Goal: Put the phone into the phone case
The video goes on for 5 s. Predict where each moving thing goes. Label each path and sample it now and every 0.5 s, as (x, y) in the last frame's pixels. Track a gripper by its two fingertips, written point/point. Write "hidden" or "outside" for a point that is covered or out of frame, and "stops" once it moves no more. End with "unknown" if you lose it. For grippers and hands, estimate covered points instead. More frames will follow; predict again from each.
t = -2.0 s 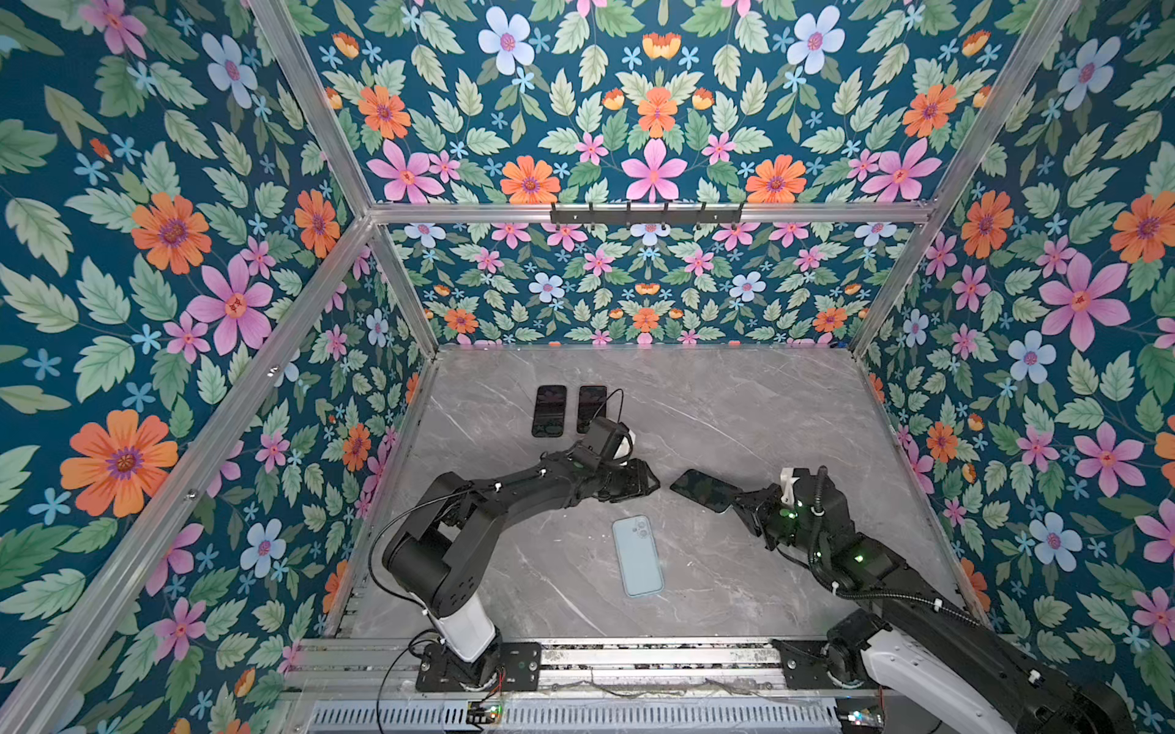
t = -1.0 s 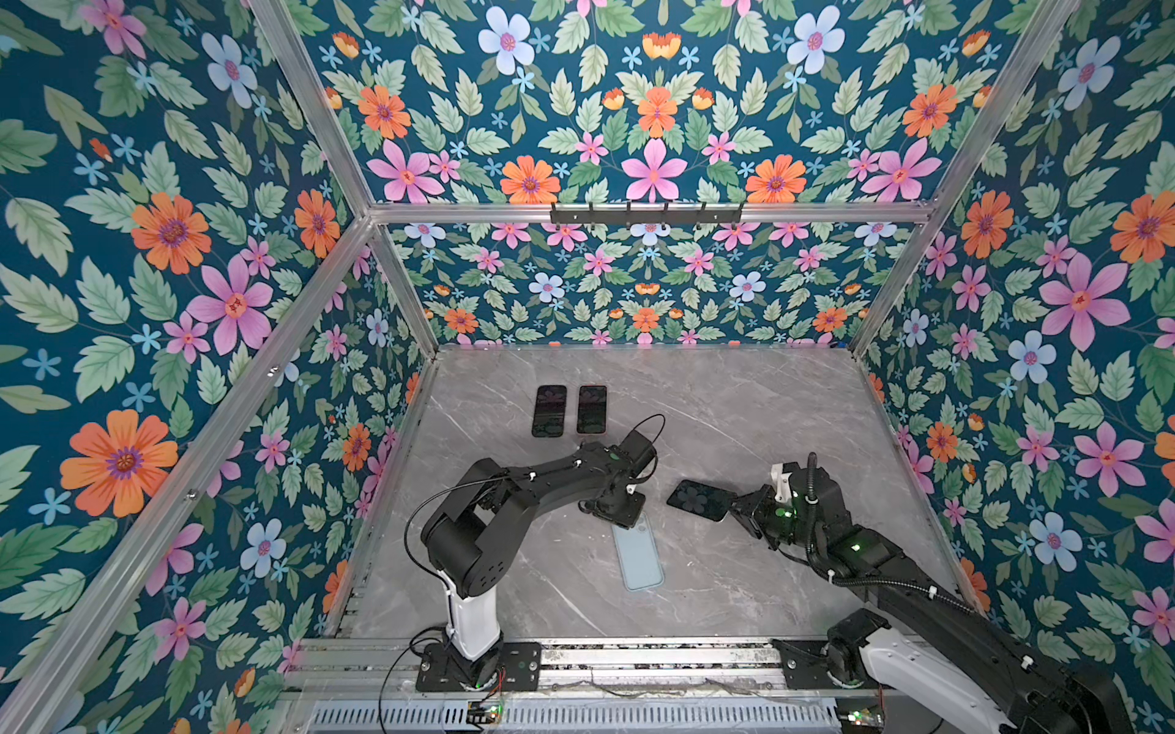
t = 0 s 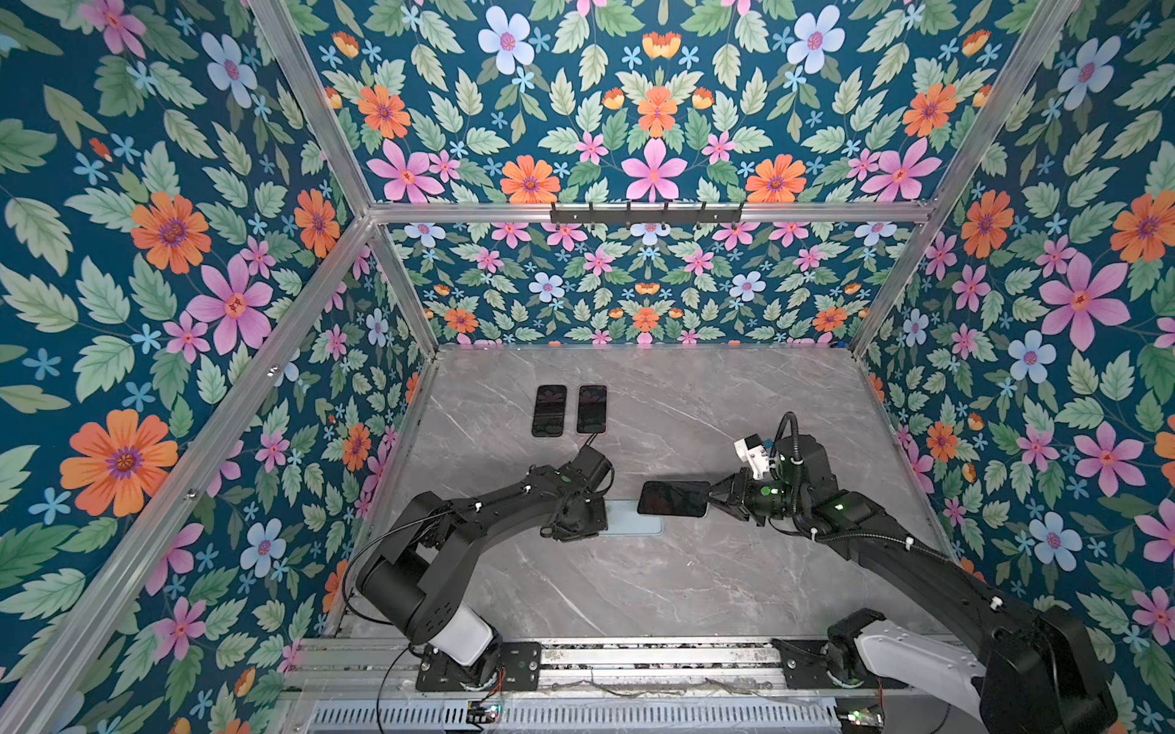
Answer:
black phone: (674, 497) (648, 501) (638, 508) (632, 510) (630, 510) (627, 512) (625, 515) (624, 516) (630, 518) stops
robot's right gripper: (700, 493)/(701, 495) (675, 493)/(676, 494) (661, 496)/(662, 497) (658, 500)/(659, 502) (655, 498)/(656, 499) (653, 505)/(654, 506) (652, 510)/(653, 511) (651, 512)/(653, 513) (654, 506)/(669, 510) (669, 527)/(680, 528) (661, 522)/(668, 524)

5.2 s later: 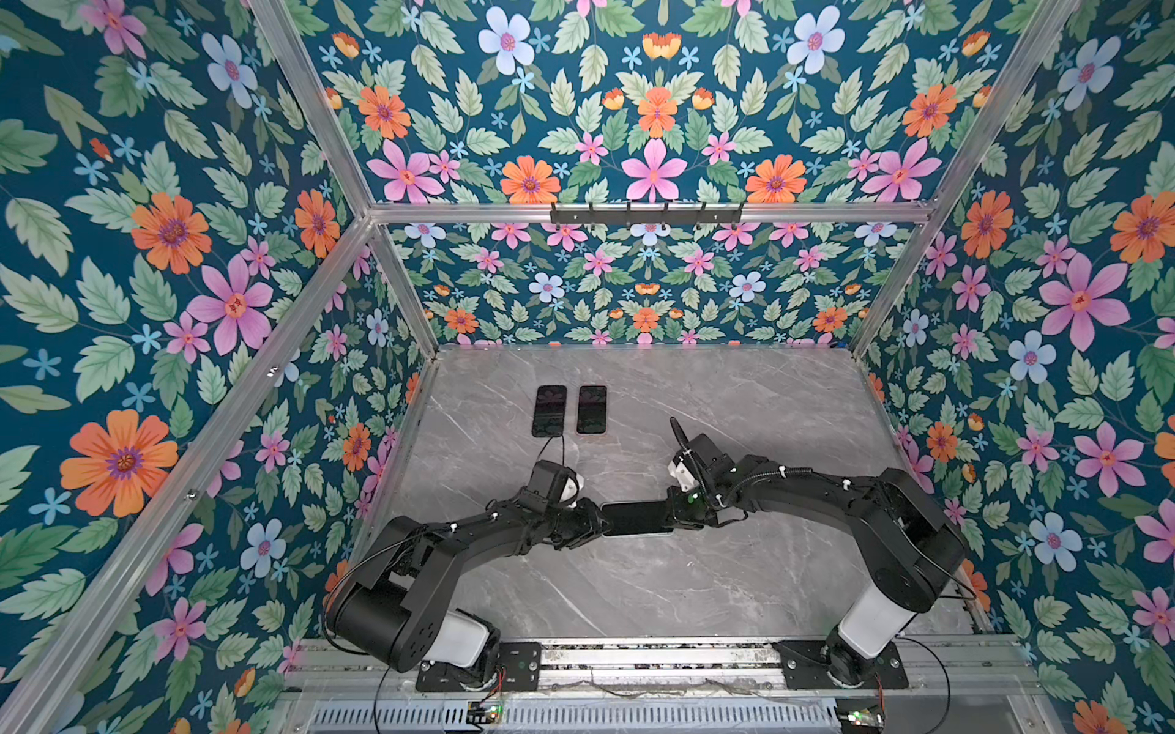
robot's left gripper: (600, 532)/(612, 525) (597, 529)/(611, 523) (600, 528)/(614, 521) (600, 528)/(614, 522) (597, 523)/(611, 517) (594, 518)/(608, 512) (585, 550)/(608, 541) (615, 537)/(632, 530) (623, 524)/(635, 519) (621, 536)/(631, 530) (625, 539)/(634, 533)
robot's right gripper: (662, 522)/(668, 523) (676, 523)/(682, 524) (668, 526)/(674, 527) (669, 529)/(672, 529) (664, 532)/(666, 532) (662, 530)/(664, 530) (650, 492)/(667, 492) (645, 510)/(661, 508) (651, 543)/(664, 542) (657, 525)/(676, 532) (651, 522)/(671, 530)

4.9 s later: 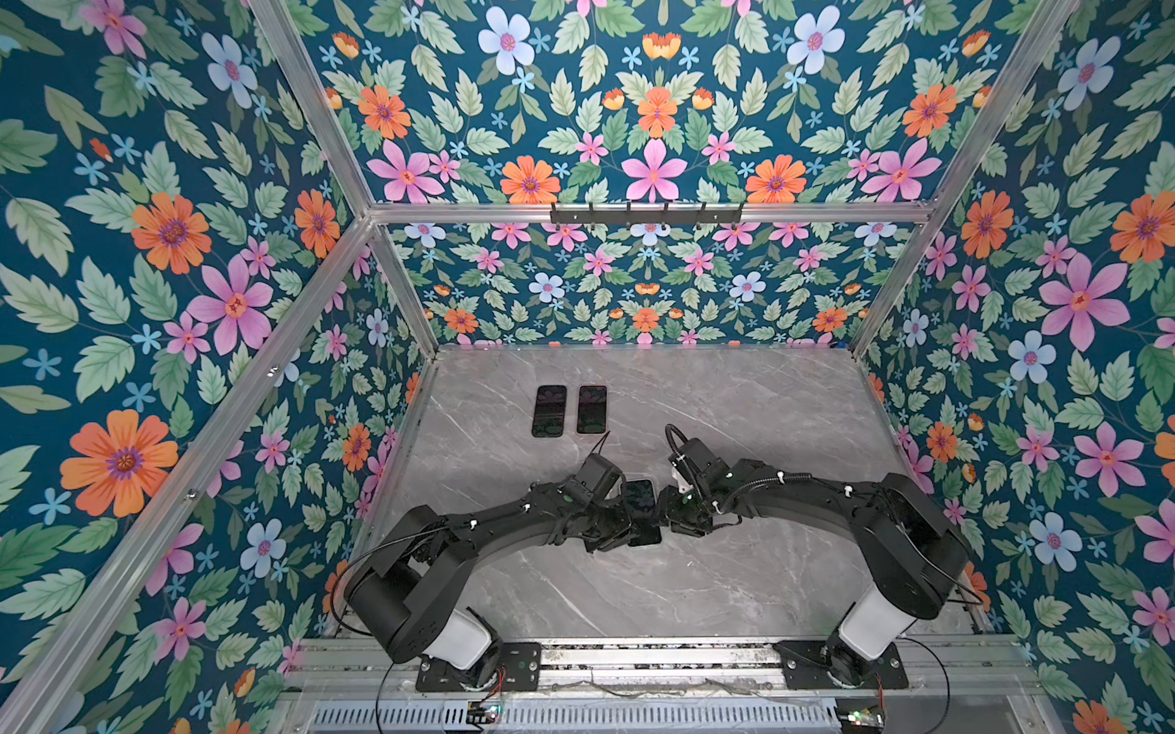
robot's right gripper: (651, 521)/(671, 528) (649, 527)/(668, 533) (647, 529)/(661, 533) (649, 530)/(661, 534) (661, 533)/(676, 536) (657, 532)/(666, 534) (658, 536)/(660, 536) (646, 542)/(647, 543) (662, 524)/(671, 525) (657, 531)/(668, 533) (659, 536)/(664, 537)

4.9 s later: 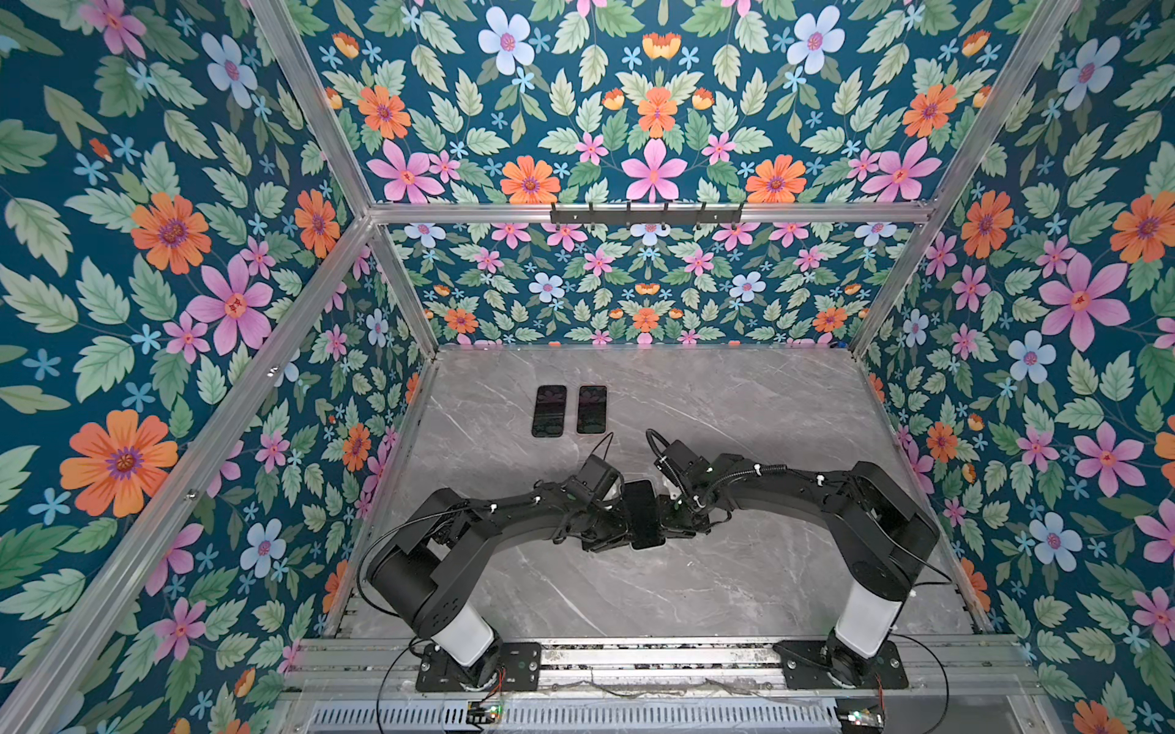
robot's left gripper: (630, 543)/(634, 541) (630, 542)/(632, 542) (615, 523)/(629, 517) (620, 498)/(637, 491) (627, 497)/(630, 496) (618, 497)/(634, 492) (617, 508)/(659, 501) (626, 522)/(669, 515) (627, 524)/(668, 519) (634, 539)/(670, 537) (631, 538)/(669, 537)
robot's right gripper: (659, 536)/(664, 537) (662, 536)/(664, 537) (662, 514)/(667, 515) (649, 487)/(661, 489) (655, 490)/(658, 490) (652, 488)/(665, 491) (687, 500)/(711, 505) (701, 517)/(736, 524) stops

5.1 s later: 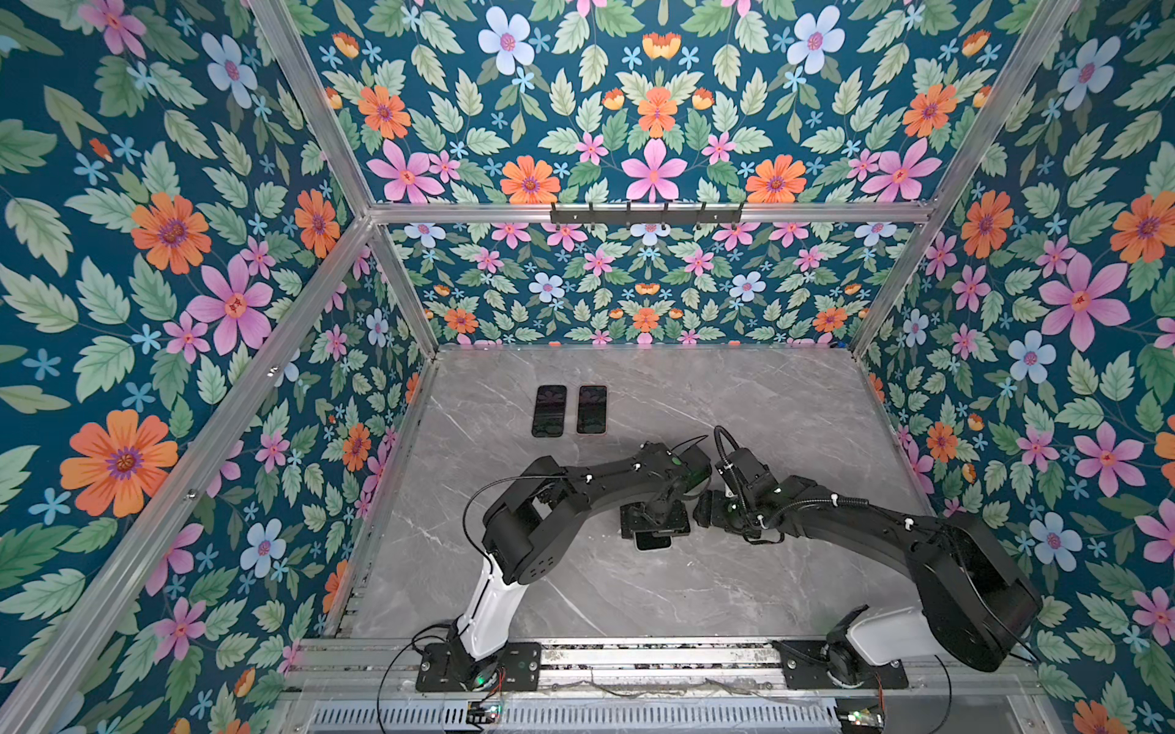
black phone: (652, 514) (652, 514) (648, 503) (645, 491) (639, 467) (634, 428) (638, 410) stops
light blue phone case: (652, 516) (652, 516) (648, 504) (645, 492) (639, 467) (634, 428) (638, 410) stops
robot's left gripper: (630, 537)/(668, 536) (633, 539)/(666, 536) (633, 537)/(667, 534) (624, 518)/(657, 517) (623, 486)/(655, 486) (618, 444)/(648, 444) (627, 422)/(656, 423) (626, 422)/(654, 423) (624, 420)/(655, 420) (632, 445)/(666, 441) (626, 463)/(660, 458)
robot's right gripper: (695, 515)/(728, 523) (695, 514)/(728, 522) (695, 513)/(728, 521) (697, 511)/(731, 520) (698, 510)/(731, 518) (697, 509)/(730, 517) (695, 510)/(728, 517) (695, 510)/(728, 517) (694, 504)/(727, 512) (695, 506)/(729, 513) (729, 484)/(766, 490)

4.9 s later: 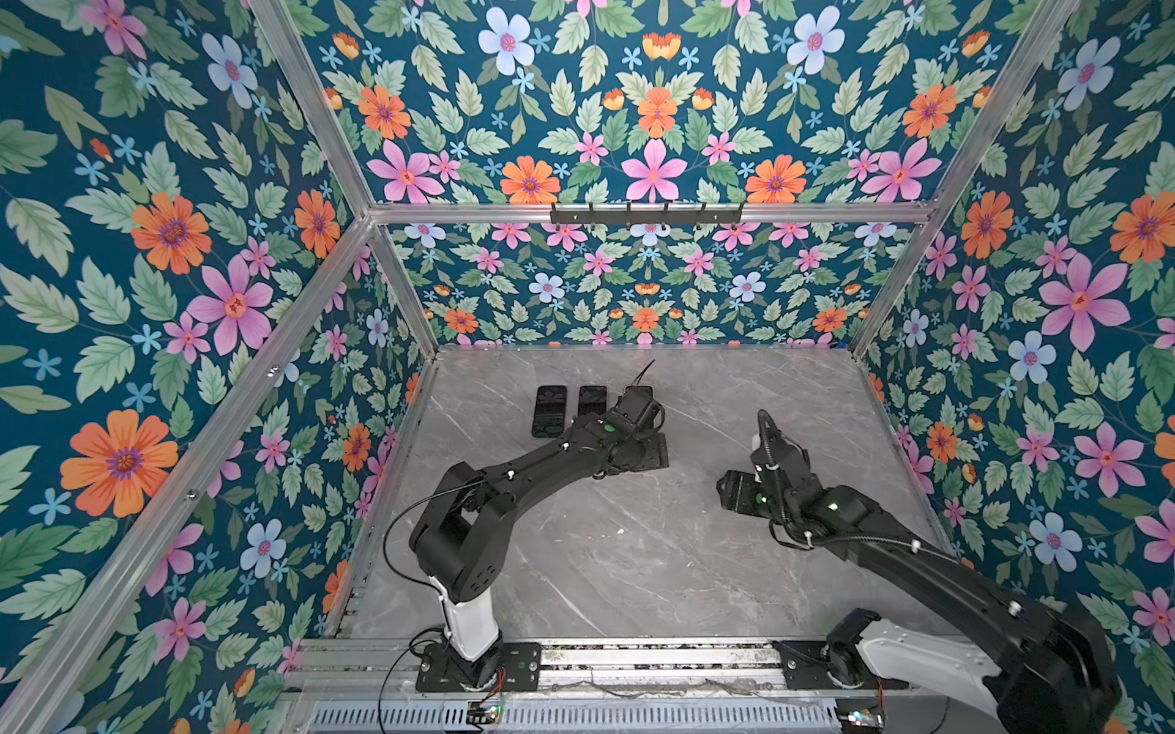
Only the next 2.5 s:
robot's left gripper: (628, 461)/(662, 456) (595, 457)/(627, 454) (548, 432)/(597, 431) (472, 452)/(519, 449) (458, 457)/(504, 451) (456, 443)/(501, 435)
robot's right gripper: (718, 485)/(751, 492) (770, 478)/(821, 477) (789, 458)/(836, 465) (789, 446)/(833, 453) stops

